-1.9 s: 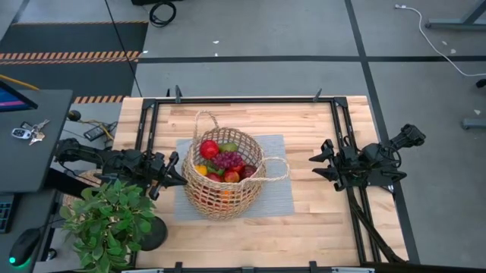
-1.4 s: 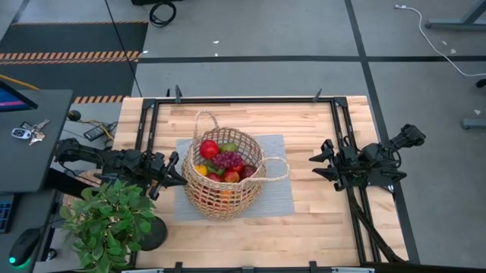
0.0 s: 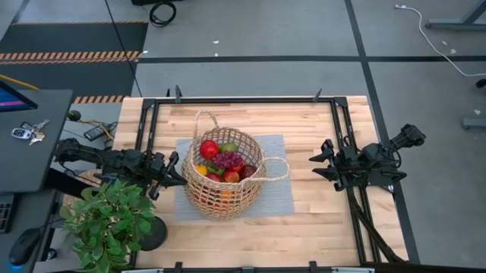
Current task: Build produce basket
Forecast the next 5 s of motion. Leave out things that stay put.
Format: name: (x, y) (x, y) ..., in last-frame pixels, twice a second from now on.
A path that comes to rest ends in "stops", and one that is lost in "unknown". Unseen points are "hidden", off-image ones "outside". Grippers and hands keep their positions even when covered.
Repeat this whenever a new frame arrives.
black computer mouse: (24, 247) (24, 247) (24, 247) (24, 247) (24, 246) (21, 248) (17, 250) stops

